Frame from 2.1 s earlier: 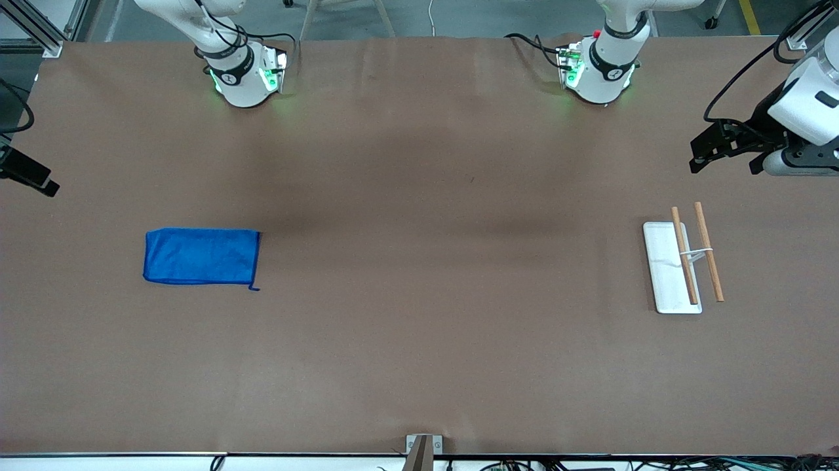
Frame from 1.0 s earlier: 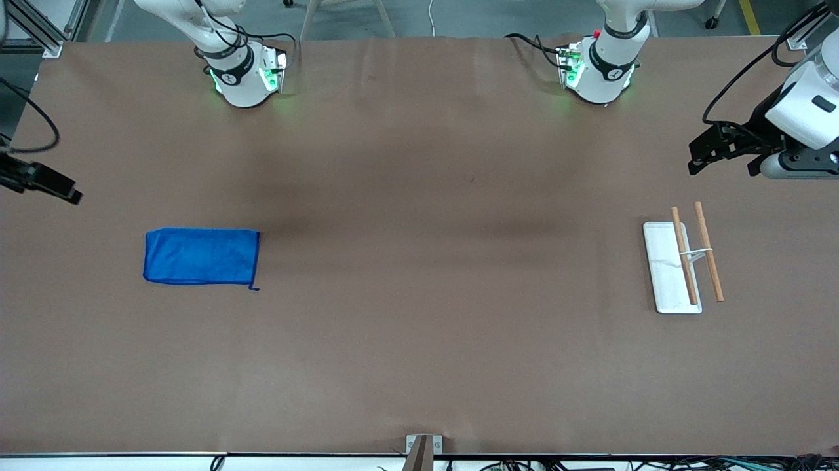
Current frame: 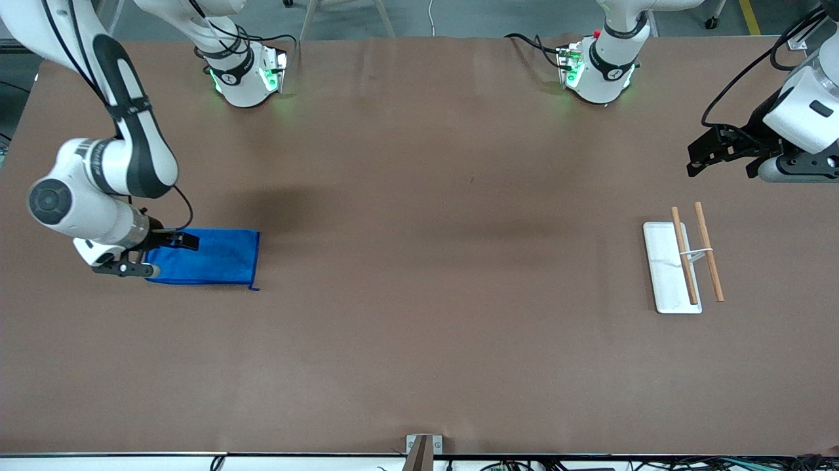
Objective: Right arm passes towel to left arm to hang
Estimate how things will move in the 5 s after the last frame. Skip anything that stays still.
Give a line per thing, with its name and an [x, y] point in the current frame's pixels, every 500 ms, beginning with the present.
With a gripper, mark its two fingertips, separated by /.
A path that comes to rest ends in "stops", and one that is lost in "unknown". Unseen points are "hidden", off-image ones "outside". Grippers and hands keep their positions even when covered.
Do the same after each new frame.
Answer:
blue towel: [202, 256] [202, 256] [202, 256] [204, 256] [211, 253] [243, 245] [357, 215] [422, 195] [471, 177] [518, 161] [534, 158]
robot's left gripper: [692, 175]/[746, 176] [694, 175]/[747, 176] [694, 175]/[747, 176] [693, 176]/[746, 177] [692, 177]/[746, 177] [692, 177]/[746, 178] [691, 177]/[744, 178] [666, 174]/[714, 177] [624, 165]/[663, 175] [578, 149]/[604, 167] [569, 149]/[582, 167]
robot's right gripper: [158, 244]/[193, 247] [170, 254]/[204, 254] [179, 252]/[209, 252] [192, 251]/[199, 251] [181, 247]/[183, 248] [236, 241]/[237, 241] [344, 211]/[345, 210] [447, 182]/[448, 181] [486, 164]/[487, 163] [520, 153]/[520, 152] [534, 149]/[534, 148]

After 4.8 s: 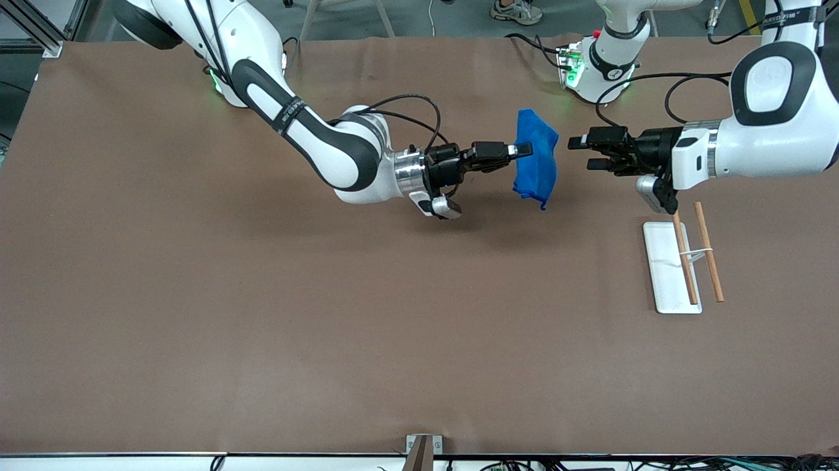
blue towel: [535, 158] [534, 158] [535, 156] [535, 154] [537, 155] [540, 159] [532, 194] [570, 222] [628, 230] [682, 237] [694, 239]
robot's left gripper: [570, 146]/[588, 165] [563, 154]/[569, 169] [556, 165]/[554, 178] [555, 166]/[549, 178] [549, 168]/[547, 171] [551, 171]/[551, 172] [556, 176]/[556, 176] [589, 202]/[589, 202] [658, 215]/[658, 216] [728, 231]/[728, 231] [754, 244]/[754, 244]
robot's right gripper: [533, 148]/[533, 148] [534, 149]/[534, 148] [536, 146]/[536, 145] [537, 145]/[537, 144] [539, 141]/[539, 141] [540, 154]/[540, 153] [523, 184]/[531, 178] [443, 259]/[465, 240] [340, 321]/[369, 302] [244, 322]/[283, 318] [122, 313]/[165, 321]

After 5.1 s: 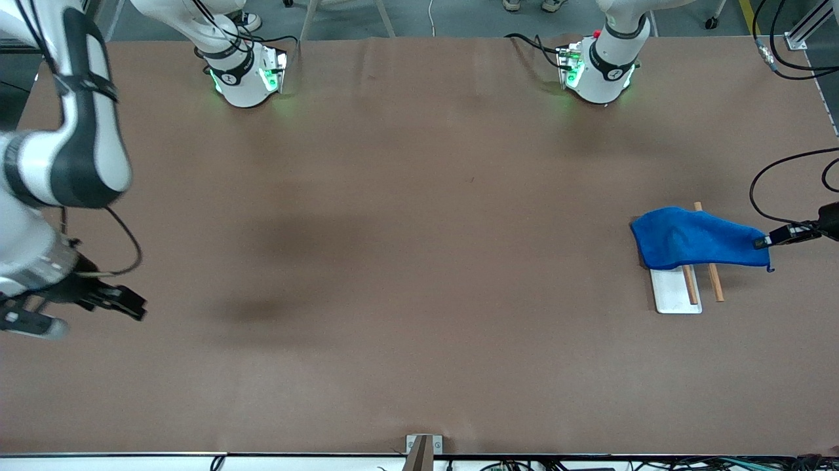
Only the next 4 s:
robot's left gripper: [754, 247]/[754, 247] [758, 254]/[760, 253] [779, 261]/[796, 260] [806, 257]/outside [767, 227]/[815, 233] [716, 179]/[769, 187] [722, 157]/[779, 164] stops
robot's right gripper: [95, 306]/[139, 315] [12, 222]/[60, 235] outside/[28, 183] outside/[33, 185] outside/[35, 185] outside/[34, 190] stops

